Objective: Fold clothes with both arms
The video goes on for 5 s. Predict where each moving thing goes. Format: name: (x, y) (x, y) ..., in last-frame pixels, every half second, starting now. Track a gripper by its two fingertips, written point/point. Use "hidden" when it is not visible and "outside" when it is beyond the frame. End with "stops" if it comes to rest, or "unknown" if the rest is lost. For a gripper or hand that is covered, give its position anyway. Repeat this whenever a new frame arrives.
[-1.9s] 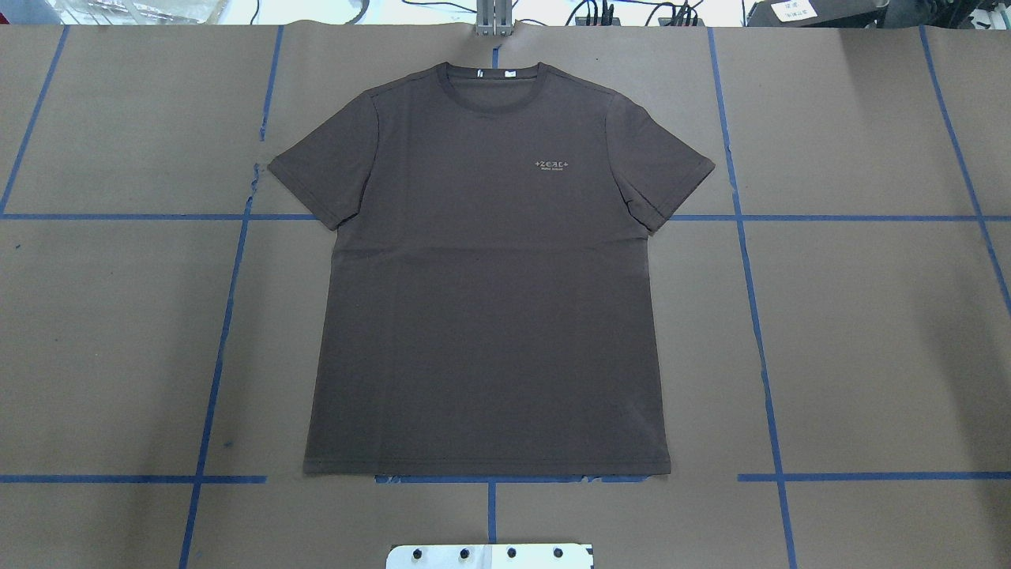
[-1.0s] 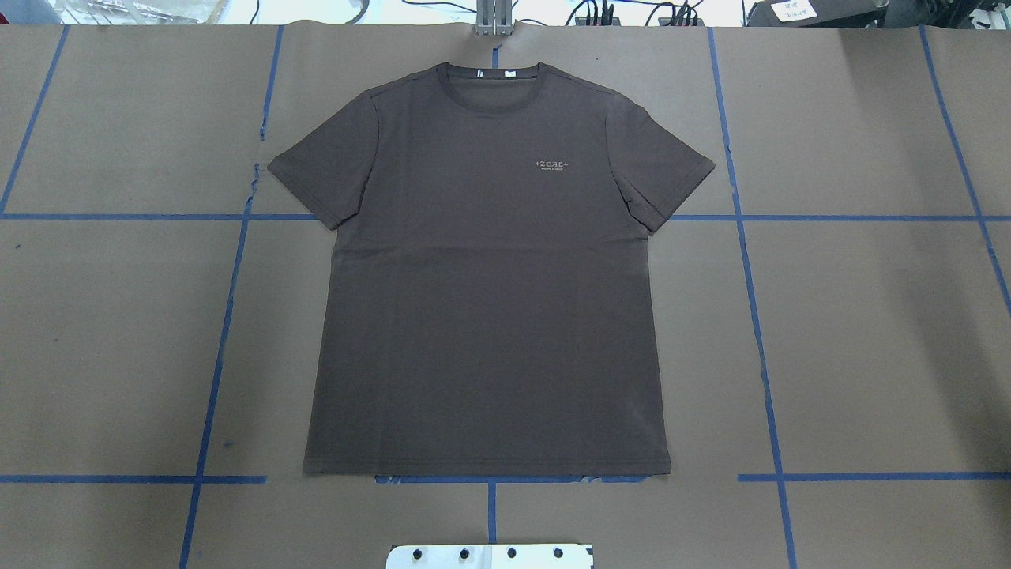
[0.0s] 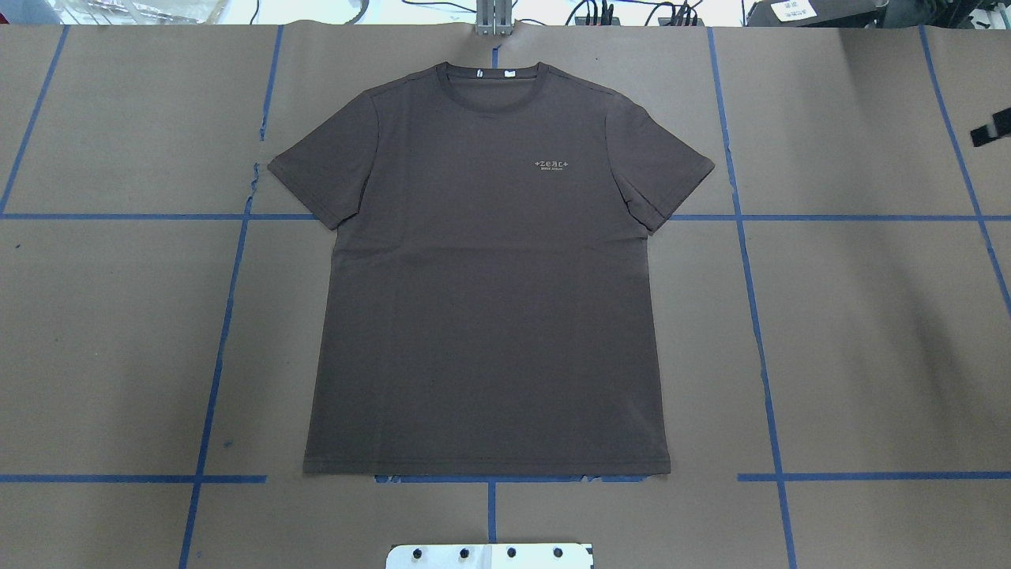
robot's right gripper: (956, 135)/outside (765, 121)/(816, 125) (706, 148)/(736, 151) (701, 166)/(730, 168) (699, 166)/(727, 167) (697, 167)/(725, 168) (690, 161)/(716, 162) (692, 161)/(715, 161) (695, 154)/(696, 154) (652, 129)/(653, 129) (566, 130)/(567, 131)

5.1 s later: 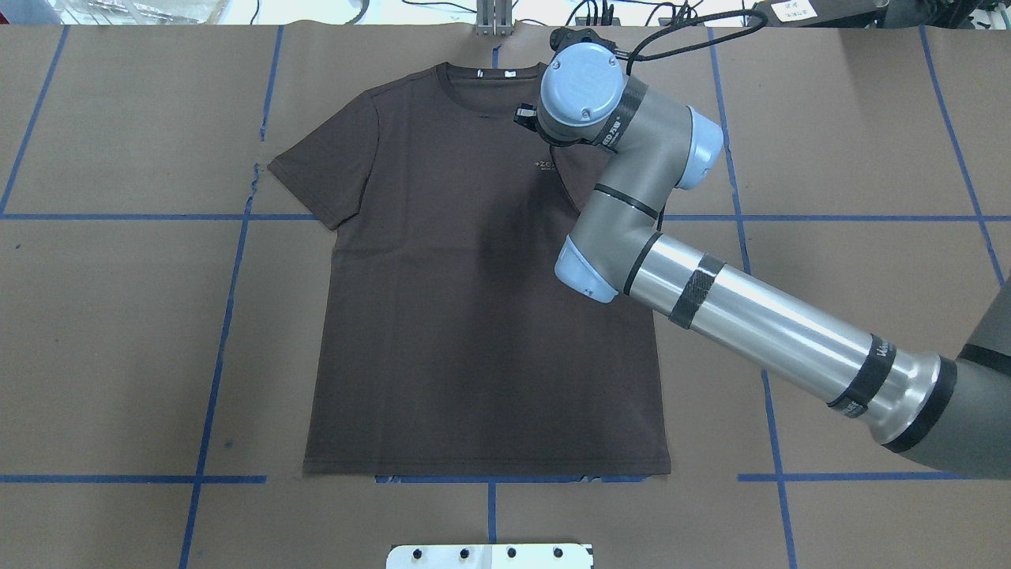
robot's left gripper: outside outside outside (86, 71)/(135, 90) (226, 117)/(247, 118) (255, 140)/(278, 139) (263, 151)/(286, 151) (266, 163)/(288, 163) (275, 163)/(282, 163) (299, 152)/(300, 152) (379, 145)/(380, 145)
robot's right gripper: (553, 135)/(555, 135) (533, 129)/(565, 135) (639, 79)/(697, 78) (824, 65)/(880, 56) (879, 82)/(932, 72) (883, 86)/(937, 75) stops

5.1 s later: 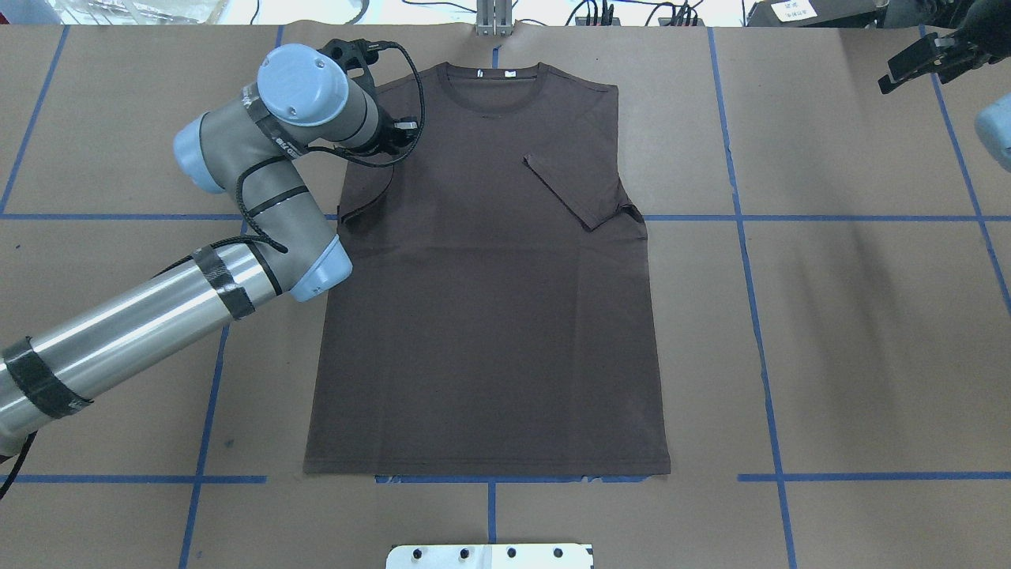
robot's left gripper: (392, 147)/(392, 147) (403, 153)/(405, 153) (369, 163)/(416, 159) (338, 230)/(395, 228) (298, 357)/(357, 354) (294, 447)/(341, 441) (298, 456)/(337, 450) (301, 457)/(337, 452) (306, 456)/(335, 452) (308, 456)/(335, 452) (321, 454)/(325, 454)
robot's right gripper: (884, 87)/(939, 76) (875, 89)/(930, 79) (770, 134)/(829, 134) (665, 280)/(728, 291) (621, 394)/(684, 406) (622, 406)/(685, 418) stops

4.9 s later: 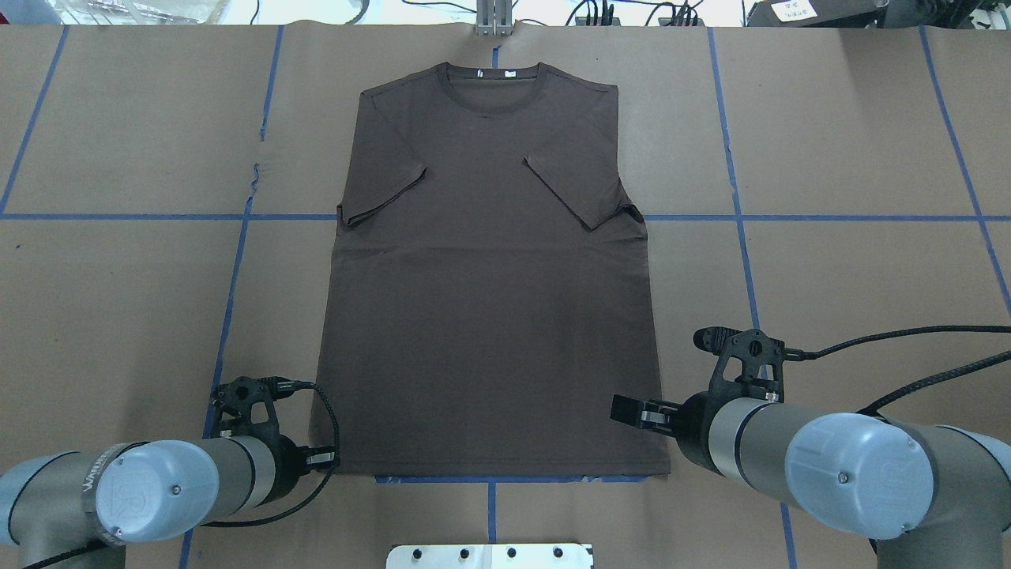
dark brown T-shirt: (490, 278) (490, 278) (491, 278) (491, 278) (491, 278) (491, 278) (491, 278) (492, 279) (502, 298) (502, 286) (502, 274)
robot's left gripper: (314, 455)/(330, 453) (330, 453)/(331, 453) (346, 446)/(347, 446) (348, 433)/(349, 433) (348, 431)/(348, 431) (348, 431)/(348, 431) (347, 429)/(348, 429) (347, 427)/(348, 427) (320, 442)/(321, 442) (278, 427)/(279, 427) (289, 268)/(290, 268)
robot's right gripper: (621, 406)/(685, 418) (625, 407)/(688, 419) (646, 419)/(690, 433) (651, 440)/(694, 453) (650, 450)/(691, 461) (648, 460)/(684, 469) (652, 466)/(666, 470) (657, 464)/(659, 464) (691, 473)/(692, 473) (723, 468)/(725, 469) (723, 340)/(724, 340)

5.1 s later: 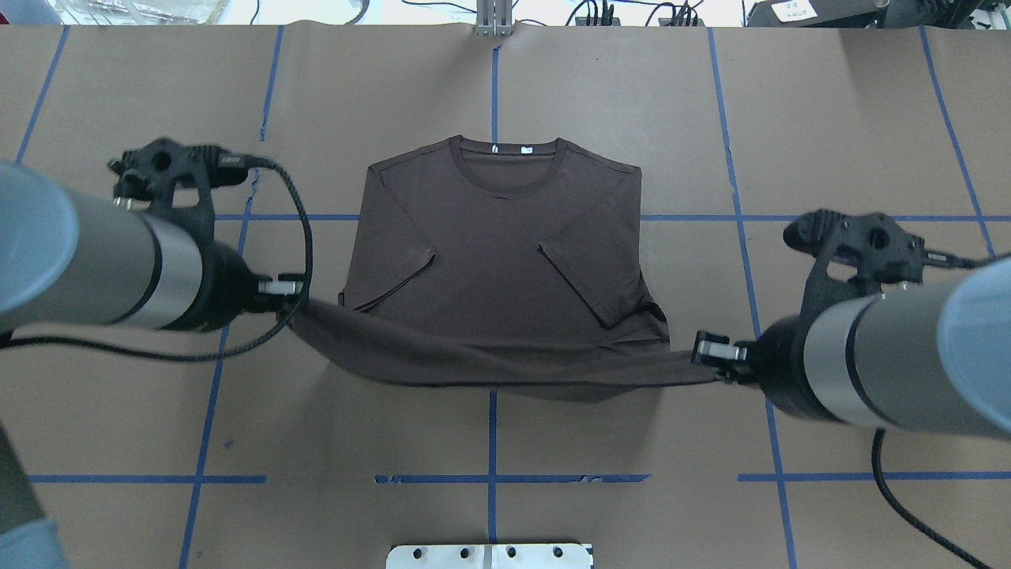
dark brown T-shirt: (502, 270) (503, 244) (500, 233) (498, 231) (496, 229) (496, 229) (496, 229) (496, 229) (496, 229) (485, 228) (459, 227)
robot's left gripper: (294, 226)/(295, 225) (329, 127)/(330, 127) (349, 109)/(349, 109) (353, 123)/(354, 123) (328, 143)/(361, 147) (278, 191)/(331, 199) (301, 266)/(333, 265) (315, 292)/(345, 290) (322, 299)/(347, 297) (334, 302)/(346, 301) (331, 296)/(332, 296)
robot's right gripper: (723, 300)/(724, 301) (694, 190)/(695, 190) (656, 147)/(657, 148) (648, 148)/(649, 148) (631, 148)/(655, 154) (627, 140)/(684, 150) (634, 142)/(691, 152) (636, 143)/(693, 153) stops

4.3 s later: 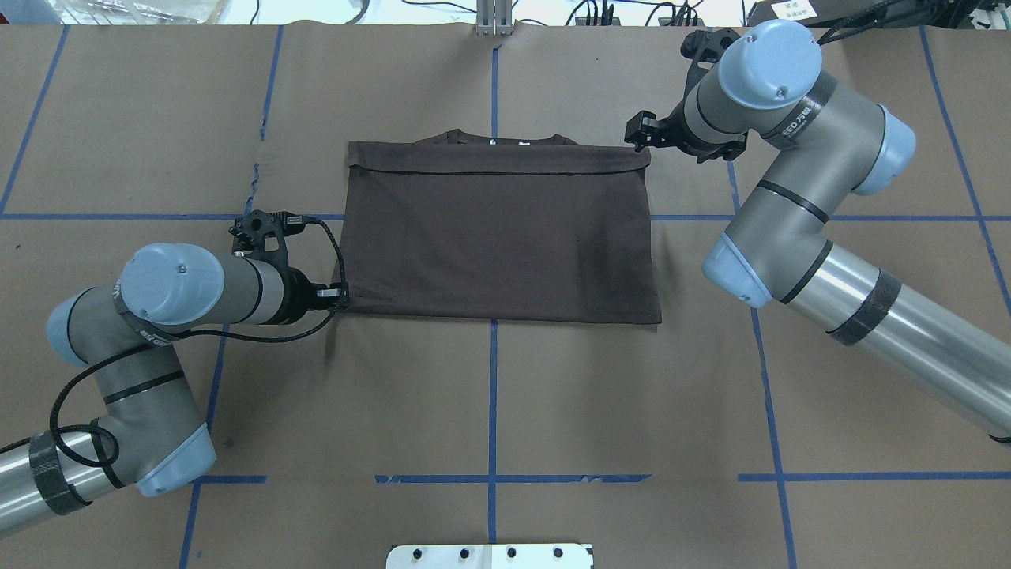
dark brown T-shirt: (496, 229) (469, 227) (443, 225) (418, 208) (394, 185) (390, 182) (390, 182) (390, 182) (390, 182) (388, 182) (395, 186)
robot's left gripper: (329, 301)/(348, 299) (340, 300)/(341, 300) (287, 256)/(288, 256) (255, 134)/(256, 134) (256, 75)/(263, 76) (207, 69)/(251, 79) (196, 72)/(248, 83) stops
robot's right gripper: (640, 147)/(697, 157) (639, 148)/(696, 158) (635, 149)/(692, 159) (626, 143)/(683, 155) (586, 150)/(643, 165) (511, 153)/(557, 169) (493, 159)/(523, 168) (496, 168)/(523, 176) (493, 176)/(518, 183) (501, 180)/(506, 181) (497, 179)/(498, 180)

